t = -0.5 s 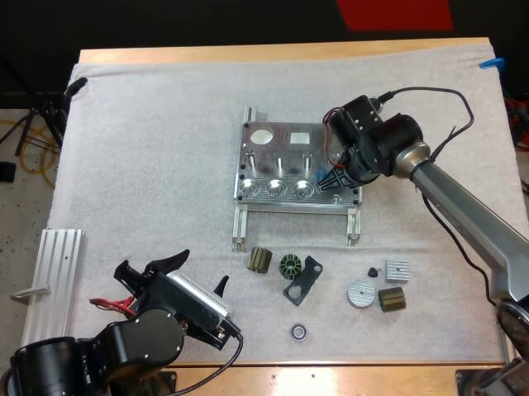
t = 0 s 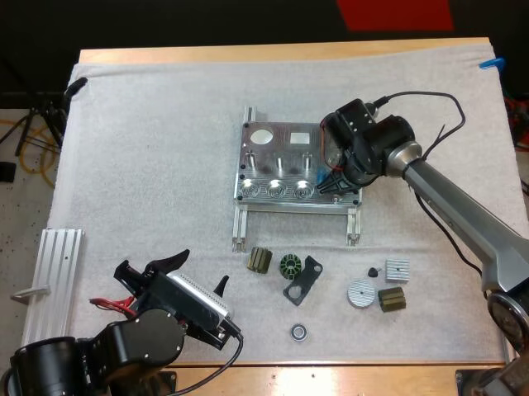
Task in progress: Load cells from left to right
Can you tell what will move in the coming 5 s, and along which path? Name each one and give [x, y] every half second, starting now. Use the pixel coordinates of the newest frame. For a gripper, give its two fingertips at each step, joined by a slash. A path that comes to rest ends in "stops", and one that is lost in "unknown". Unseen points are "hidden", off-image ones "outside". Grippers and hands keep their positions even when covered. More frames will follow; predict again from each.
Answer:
robot's left gripper: [191, 258]/[229, 279] [191, 258]/[229, 279] [191, 258]/[229, 279] [191, 258]/[229, 279] [191, 258]/[229, 279] [191, 258]/[229, 279] [191, 258]/[229, 279] [191, 258]/[229, 279] [191, 258]/[229, 279] [201, 244]/[240, 266] [188, 166]/[226, 181]
robot's right gripper: [348, 178]/[356, 170] [349, 179]/[356, 171] [349, 178]/[357, 169] [352, 176]/[360, 167] [352, 176]/[360, 167] [352, 177]/[373, 154] [345, 158]/[368, 135] [365, 159]/[388, 134] [361, 165]/[383, 141] [349, 151]/[374, 126] [348, 140]/[375, 114]

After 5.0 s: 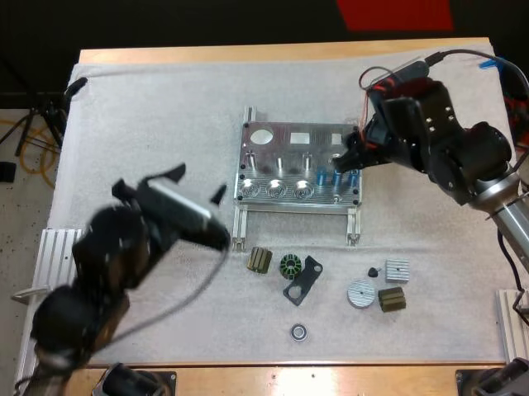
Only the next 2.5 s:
robot's left gripper: [188, 166]/[226, 181] [117, 133]/[158, 139] [97, 152]/[142, 159] [91, 230]/[138, 238] [99, 291]/[144, 299] [108, 295]/[151, 302]
robot's right gripper: [348, 140]/[375, 114] [409, 124]/[441, 105] [502, 127]/outside [526, 185]/outside outside [513, 283]/outside

